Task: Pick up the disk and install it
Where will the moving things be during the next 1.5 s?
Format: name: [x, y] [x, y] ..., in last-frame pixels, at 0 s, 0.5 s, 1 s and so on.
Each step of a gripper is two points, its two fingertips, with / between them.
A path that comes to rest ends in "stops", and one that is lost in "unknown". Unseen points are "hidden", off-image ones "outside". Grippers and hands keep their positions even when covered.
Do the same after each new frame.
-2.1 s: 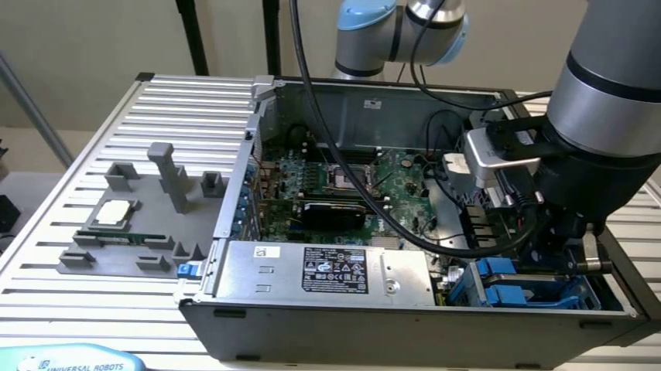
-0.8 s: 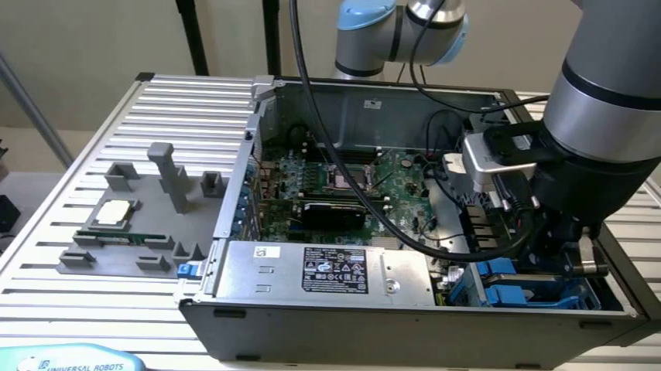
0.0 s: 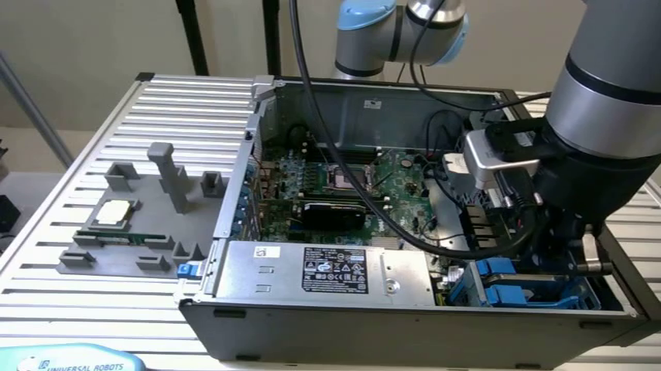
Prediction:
black robot gripper: [537, 292]/[533, 271] [533, 286]/[529, 266] [528, 281]/[524, 261] [526, 278]/[522, 258]

